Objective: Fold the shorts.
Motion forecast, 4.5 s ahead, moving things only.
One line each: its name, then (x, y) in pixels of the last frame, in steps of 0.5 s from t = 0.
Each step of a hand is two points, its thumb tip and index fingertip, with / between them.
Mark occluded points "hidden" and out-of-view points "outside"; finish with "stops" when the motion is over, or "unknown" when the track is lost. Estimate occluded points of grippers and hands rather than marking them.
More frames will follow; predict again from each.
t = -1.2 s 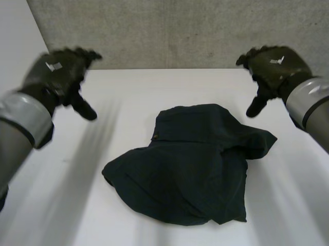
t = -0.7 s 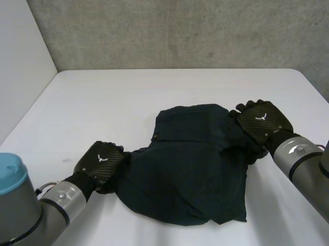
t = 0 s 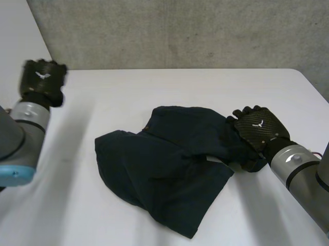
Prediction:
dark green shorts: (173, 163) (174, 163) (175, 163) (124, 142) (134, 140) (153, 165) (149, 165) stops
left robot hand: (62, 92)/(65, 70) (82, 116)/(88, 95) (102, 139)/(112, 120) (80, 92)/(84, 76) (168, 97)/(177, 73) (147, 135)/(159, 96) (119, 177)/(129, 144) (99, 206)/(108, 175) (91, 217)/(101, 181) (86, 224)/(98, 187)
right robot hand: (247, 167)/(228, 120) (245, 170)/(227, 124) (244, 174)/(226, 128) (245, 173)/(227, 127) (247, 167)/(230, 121) (240, 163)/(218, 120) (229, 168)/(213, 139) (227, 176)/(210, 149) (228, 179)/(210, 149) (220, 172)/(207, 152)

